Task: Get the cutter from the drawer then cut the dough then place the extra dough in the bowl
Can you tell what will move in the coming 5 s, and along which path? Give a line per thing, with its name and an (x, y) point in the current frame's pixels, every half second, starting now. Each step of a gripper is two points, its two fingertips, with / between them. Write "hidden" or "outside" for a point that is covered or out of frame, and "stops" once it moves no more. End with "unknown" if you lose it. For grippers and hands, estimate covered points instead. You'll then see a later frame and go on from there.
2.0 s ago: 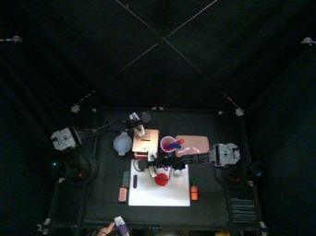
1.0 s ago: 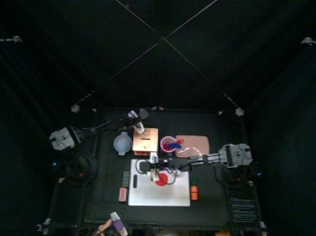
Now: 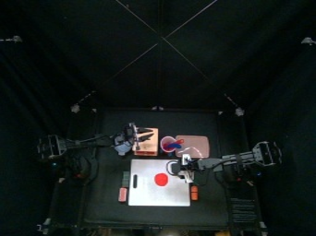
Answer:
left gripper: (153, 130)/(154, 134) (154, 145)/(154, 148) (154, 153)/(154, 155) (152, 156)/(152, 158) (151, 158)/(151, 160) (150, 159)/(150, 160) (150, 159)/(150, 160) (150, 159)/(150, 160) (150, 159)/(150, 161) (152, 159)/(152, 166) (156, 169)/(155, 179)
right gripper: (175, 166)/(176, 176) (175, 168)/(176, 174) (172, 170)/(172, 174) (166, 172)/(167, 176) (161, 174)/(162, 178) (161, 175)/(161, 179) (161, 175)/(161, 179) (161, 175)/(161, 179) (161, 175)/(161, 179) (161, 174)/(162, 182) (166, 172)/(168, 179)

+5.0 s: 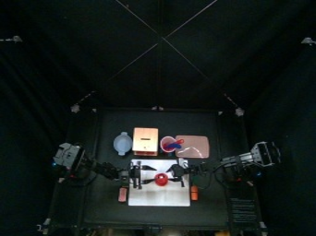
left gripper: (157, 169)/(155, 180) (158, 175)/(158, 185) (159, 174)/(158, 184) (159, 173)/(158, 183) (159, 174)/(158, 181) (159, 177)/(159, 179) stops
right gripper: (166, 171)/(168, 179) (165, 173)/(167, 180) (163, 173)/(165, 181) (163, 173)/(165, 181) (163, 174)/(165, 180) (164, 176)/(165, 179) (163, 176)/(164, 178) stops

